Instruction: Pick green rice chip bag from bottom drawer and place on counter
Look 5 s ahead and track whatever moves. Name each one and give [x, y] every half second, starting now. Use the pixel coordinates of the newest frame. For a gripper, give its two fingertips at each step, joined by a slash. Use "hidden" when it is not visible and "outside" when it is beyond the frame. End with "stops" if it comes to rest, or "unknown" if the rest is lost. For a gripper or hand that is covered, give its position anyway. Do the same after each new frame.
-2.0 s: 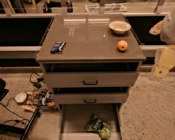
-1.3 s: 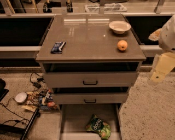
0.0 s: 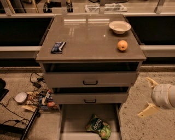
robot gripper with cream fingers: [138, 116]/[147, 78] [132, 119]/[142, 84] [125, 122]/[137, 90] [119, 126]/[131, 97] [112, 130]/[124, 103] [105, 133]/[117, 110] [102, 135]/[115, 112] [99, 132]/[111, 111] [97, 131]/[109, 111] [96, 131]/[108, 113] [97, 133]/[109, 116]

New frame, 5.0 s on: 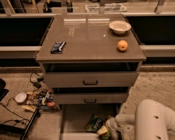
green rice chip bag: [99, 127] [98, 127] [98, 128] [97, 127] [96, 126] [92, 114] [89, 110] [89, 106] [89, 104] [87, 97] [80, 85]
robot gripper with cream fingers: [97, 133]/[109, 116] [96, 134]/[106, 120] [96, 133]/[103, 124] [96, 131]/[100, 125] [95, 129]/[98, 124] [90, 117]/[94, 111] [87, 113]/[91, 105] [88, 109]/[92, 101] [88, 107]/[92, 98] [86, 101]/[90, 92] [80, 89]/[83, 78]

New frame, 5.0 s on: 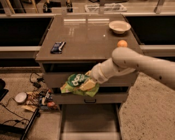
green rice chip bag: [80, 85] [73, 68] [65, 53] [65, 41] [71, 31] [74, 24] [72, 19] [72, 14] [73, 14] [75, 16] [75, 18]
robot gripper with cream fingers: [80, 89]/[83, 78] [71, 72]/[75, 60] [63, 56]/[67, 44] [64, 45]/[68, 32] [69, 35]/[72, 22] [72, 28]/[75, 17] [71, 23]/[74, 13] [71, 17]/[73, 8] [72, 17]/[74, 9] [73, 19]/[75, 12] [74, 20]/[76, 13]

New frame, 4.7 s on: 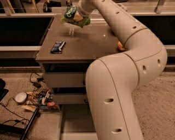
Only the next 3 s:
green rice chip bag: [75, 17] [75, 18] [76, 21] [77, 25] stops
robot gripper with cream fingers: [74, 20]/[76, 13] [74, 21]/[76, 13] [72, 25]/[76, 14] [72, 29]/[77, 14] [74, 26]/[79, 11] [80, 17]/[84, 3] outside

